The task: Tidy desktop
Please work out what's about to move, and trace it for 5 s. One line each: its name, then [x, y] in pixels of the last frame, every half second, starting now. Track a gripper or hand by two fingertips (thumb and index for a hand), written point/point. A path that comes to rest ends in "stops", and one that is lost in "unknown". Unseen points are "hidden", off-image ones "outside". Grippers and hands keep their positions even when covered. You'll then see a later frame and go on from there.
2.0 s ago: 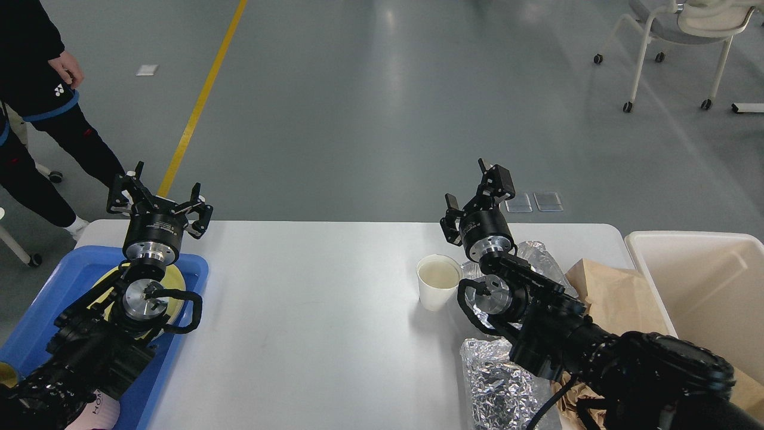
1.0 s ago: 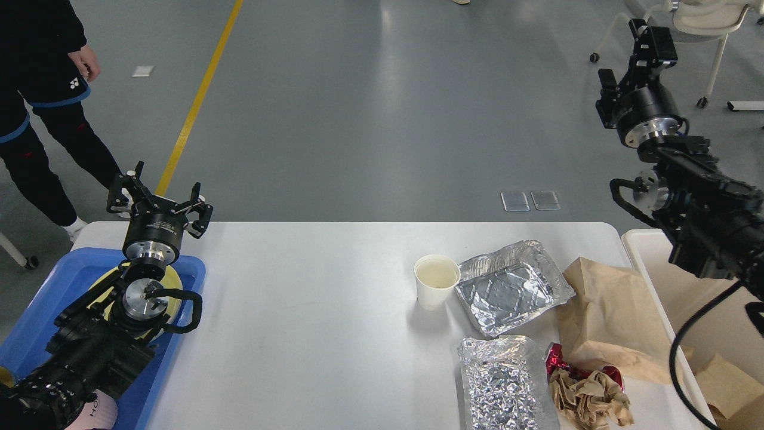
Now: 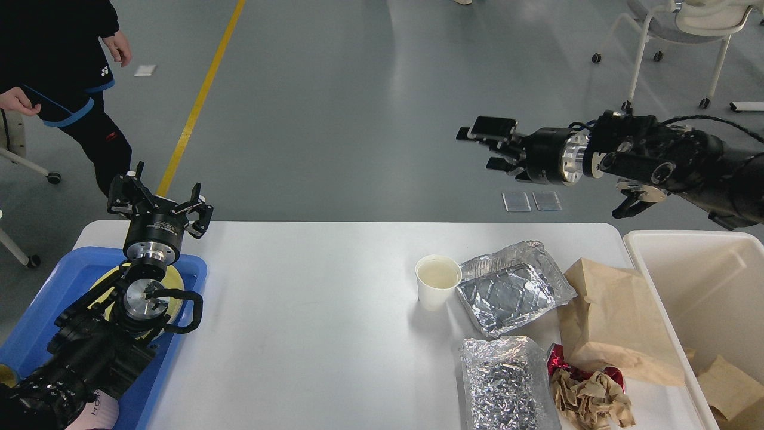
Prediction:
brown paper bag: [617, 320] [617, 320] [617, 320] [617, 320] [617, 320] [617, 320] [622, 321] [630, 322] [636, 322] [632, 320] [621, 319]
human hand on the left: [39, 106]/[33, 115] [88, 109]/[83, 115] [134, 107]/[131, 114] [132, 87]/[132, 97] [131, 51]/[130, 60] [130, 16]/[127, 24] outside outside outside outside outside
human hand on the right: [118, 60]/[124, 64] [144, 51]/[149, 57] [190, 43]/[194, 48] [223, 37]/[228, 42] [236, 29]/[240, 35] [249, 21]/[253, 27] outside outside outside outside outside
robot's right gripper: [469, 107]/[491, 140] [475, 222]/[520, 230] [464, 240]/[521, 254] [451, 257]/[506, 269] [435, 274]/[487, 287] [439, 290]/[489, 304] [493, 297]/[543, 311] [555, 307]/[606, 317] [578, 275]/[632, 284] [580, 316]/[622, 319] [602, 335]/[602, 335]

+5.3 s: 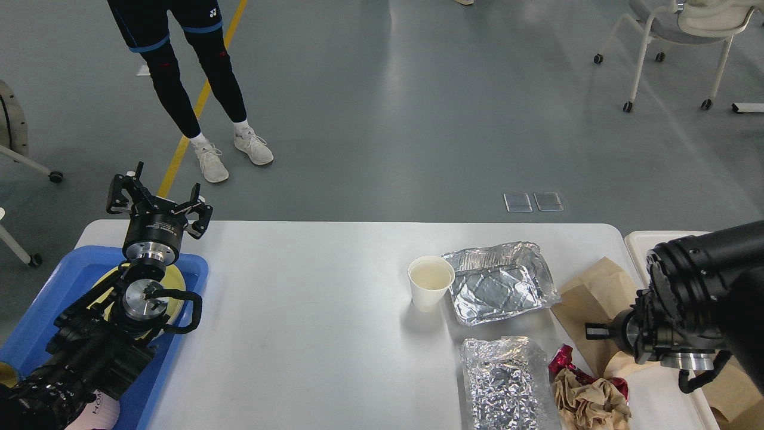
brown paper bag: [615, 319] [650, 256] [612, 230] [683, 269] [724, 356] [728, 383] stops
robot's right gripper: [606, 331]/[606, 331] [677, 282]/[677, 282] [580, 229]/[580, 229] [693, 251]/[693, 251] [753, 317]/outside [733, 256]/outside [636, 180]/[690, 198] [523, 270]/[582, 272] [431, 376]/[487, 375] [442, 387]/[494, 394] [452, 398]/[483, 404]

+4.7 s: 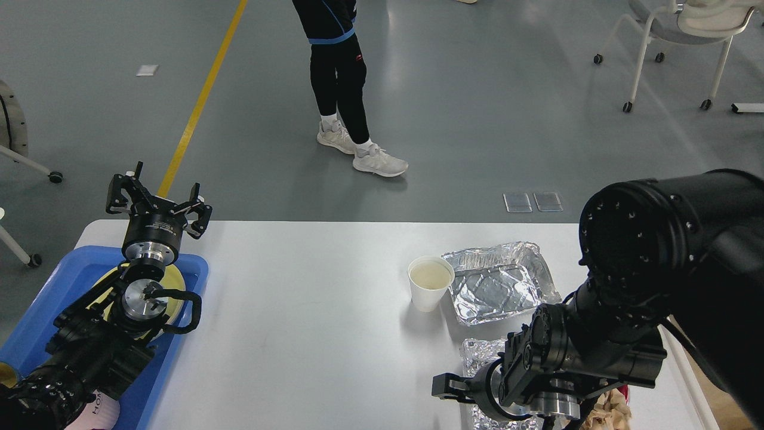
crinkled foil sheet: [506, 387] [506, 387] [512, 392] [511, 291] [666, 232] [729, 272] [695, 341] [689, 349] stops
robot's right gripper: [444, 392]/[492, 400] [459, 401]/[475, 404] [468, 405]/[468, 405] [475, 298]/[475, 298] [606, 202]/[606, 202] [716, 252]/[737, 255] [677, 252]/[730, 264] [627, 144]/[675, 162] [515, 254]/[573, 260] [468, 241]/[518, 245] [463, 263]/[507, 271]

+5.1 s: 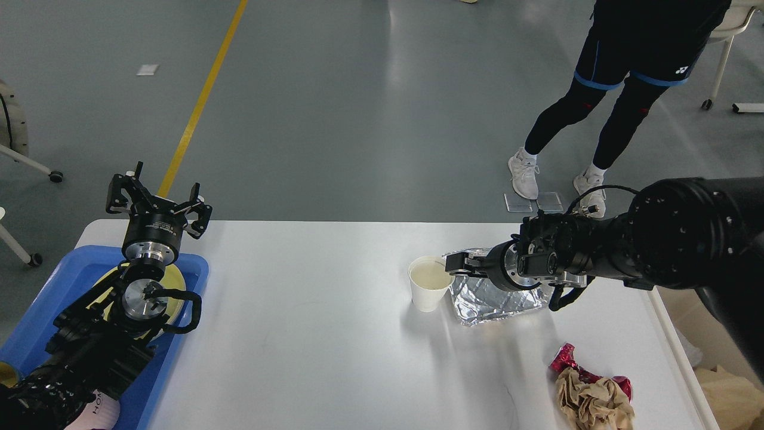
white paper cup: [430, 282] [430, 285] [442, 289] [466, 250] [617, 241] [721, 299] [682, 321] [680, 333] [680, 333] [680, 333] hidden
robot's right gripper: [455, 269]/[499, 276] [450, 285]/[473, 289] [455, 285]/[455, 285] [486, 260]/[486, 260] [575, 228]/[575, 228] [737, 289]/outside [729, 296]/outside [634, 144]/[676, 168] [499, 229]/[551, 247] [503, 250]/[550, 258] [450, 294]/[492, 299]

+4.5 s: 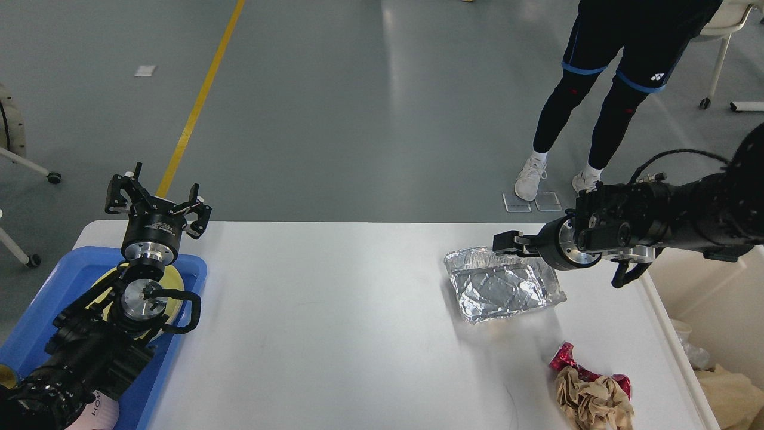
aluminium foil tray: [505, 282] [507, 287] [508, 292] [523, 272] [545, 238] [641, 230] [749, 270] [728, 349] [714, 355] [692, 346] [692, 346]
robot's right gripper: [502, 250]/[549, 257] [450, 294]/[492, 299] [463, 314]/[463, 314] [465, 312]/[465, 312] [500, 259]/[500, 259] [549, 233]/[549, 233] [743, 268]/[743, 268] [704, 305]/[752, 334] [680, 232]/[724, 257] [556, 196]/[601, 218] [530, 278]/[583, 296]

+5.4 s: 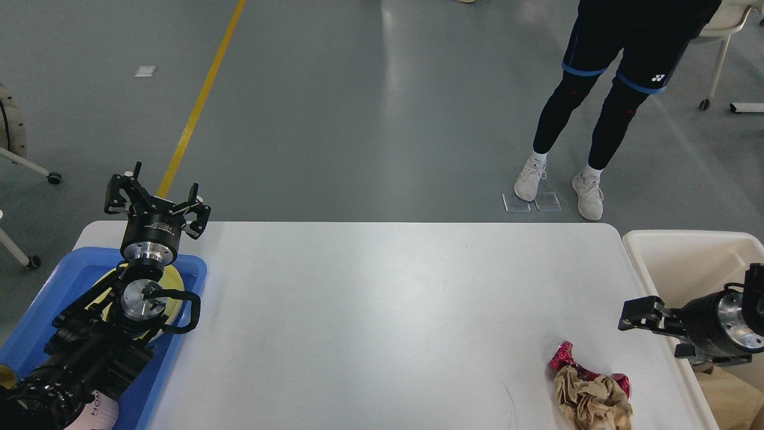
crumpled brown paper: [592, 403] [592, 403] [592, 403] [580, 401] [571, 396] [606, 291] [613, 229] [738, 234] [757, 266] hidden hidden
robot's right gripper: [620, 321]/[673, 345] [593, 355]/[639, 388] [582, 389]/[628, 424] [569, 414]/[569, 414] [575, 412]/[575, 412] [623, 300]/[623, 300] [581, 245]/[581, 245] outside [752, 273]/outside [730, 239]/outside [633, 176]/[676, 204]

